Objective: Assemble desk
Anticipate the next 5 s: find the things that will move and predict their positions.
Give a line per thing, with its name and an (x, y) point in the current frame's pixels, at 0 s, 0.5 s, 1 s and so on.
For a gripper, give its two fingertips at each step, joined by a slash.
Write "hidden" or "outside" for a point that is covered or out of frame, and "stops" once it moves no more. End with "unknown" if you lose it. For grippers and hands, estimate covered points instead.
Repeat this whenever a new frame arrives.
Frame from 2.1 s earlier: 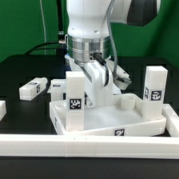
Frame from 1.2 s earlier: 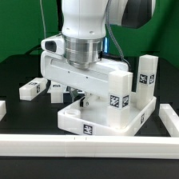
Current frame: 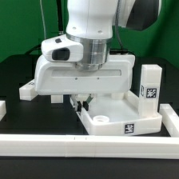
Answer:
white square tabletop: (112, 112) (106, 110) (103, 109) (100, 111) (96, 113) (101, 115) (111, 119) (115, 121) stops
white table leg: (150, 92) (146, 87) (147, 84) (141, 83) (134, 81) (137, 83) hidden (150, 87) stops
white table leg: (119, 74) (102, 73) hidden hidden (65, 78) (67, 80) (73, 83) (76, 85) stops
white table leg: (58, 91) (55, 91) (52, 90) (51, 90) stops
gripper: (80, 110)/(83, 110) (79, 111)/(81, 111) (86, 113)/(88, 112) (85, 114)/(86, 113) (100, 122)/(100, 121) (101, 123)/(101, 121) (120, 132)/(120, 131) (119, 131)/(119, 127) (111, 123)/(111, 106) (98, 98)/(102, 86) (89, 100)/(98, 89)

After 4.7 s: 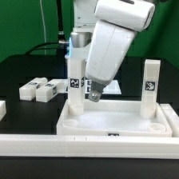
gripper: (96, 98)/(100, 86) (71, 97)/(87, 86) (64, 95)/(90, 90) (31, 84)/(65, 83) (9, 83)/(43, 82) outside/(31, 82) outside/(31, 83) outside/(27, 81) (6, 80)/(32, 81) (11, 81)/(35, 84) (17, 86)/(41, 90)

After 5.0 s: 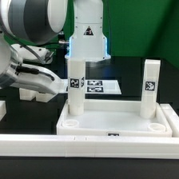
white table leg: (50, 90) (50, 90) (50, 90) (50, 90) (50, 90) (49, 90) (47, 90) (45, 89) (42, 85) (40, 79) (38, 75)
white table leg: (33, 89) (33, 89) (33, 89) (33, 89) (34, 88) (37, 85) stops
gripper: (17, 86)/(41, 90) (19, 85)/(42, 90) (21, 87)/(44, 92) (25, 90)/(48, 95) (27, 90)/(49, 96) (28, 89)/(50, 95) (30, 90)/(45, 94) (32, 91)/(42, 93) (27, 84)/(38, 86) (27, 79)/(39, 80) (23, 65)/(36, 66)

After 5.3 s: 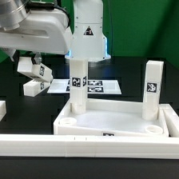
white table leg: (35, 70) (40, 69) (45, 68) (66, 67) (70, 73) (94, 77) (119, 80) (137, 83) (155, 87) (159, 89) (157, 91)
gripper: (20, 61)/(34, 63) (26, 58)/(40, 59) (33, 45)/(48, 46) (54, 41)/(71, 42) (59, 44)/(76, 45) (104, 50)/(122, 51) (112, 50)/(131, 51) (125, 51)/(144, 52) (153, 56)/(171, 57) (150, 59)/(167, 60) (148, 61)/(165, 61)

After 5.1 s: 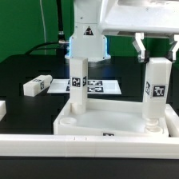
white table leg: (157, 91) (159, 93) (158, 93) (159, 98) (159, 100) stops
gripper: (148, 61)/(165, 62) (151, 63)/(167, 64) (151, 64)/(167, 64) (151, 69)/(167, 70) (152, 70)/(169, 71) (154, 71)/(171, 72) (144, 68)/outside (142, 52)/outside (142, 59)/(177, 61) (140, 62)/(176, 64) (141, 70)/(177, 73)

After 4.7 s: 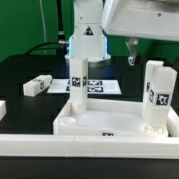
gripper: (139, 64)/(176, 67) (144, 73)/outside (145, 75)/outside (148, 79)/(177, 81) (157, 81)/(173, 82) (156, 80)/(174, 83) (152, 80)/(168, 84) (153, 80)/(164, 85) (154, 80)/(164, 87) (150, 79)/(175, 91) (145, 79)/outside

